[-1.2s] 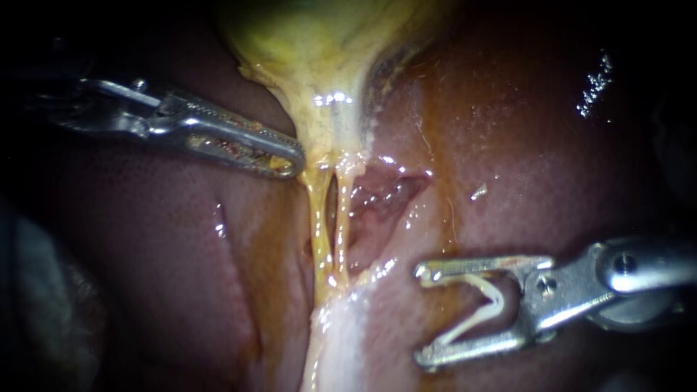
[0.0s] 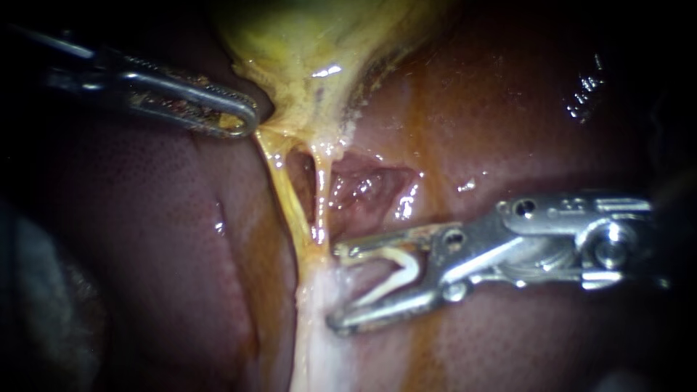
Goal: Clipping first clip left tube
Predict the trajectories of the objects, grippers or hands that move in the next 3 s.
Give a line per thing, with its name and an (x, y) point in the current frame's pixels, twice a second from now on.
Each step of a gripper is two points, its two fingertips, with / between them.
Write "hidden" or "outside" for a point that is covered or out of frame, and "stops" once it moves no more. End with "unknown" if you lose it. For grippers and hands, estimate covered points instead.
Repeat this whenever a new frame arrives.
white surgical clip: (380, 284) (339, 249) (329, 234) (292, 252) (288, 254) (284, 256) (281, 258)
right gripper: (335, 252)/(329, 323) (303, 224)/(294, 286) (301, 208)/(286, 262) (254, 229)/(248, 287) (246, 240)/(243, 284) (239, 250)/(238, 280) (233, 259)/(234, 278)

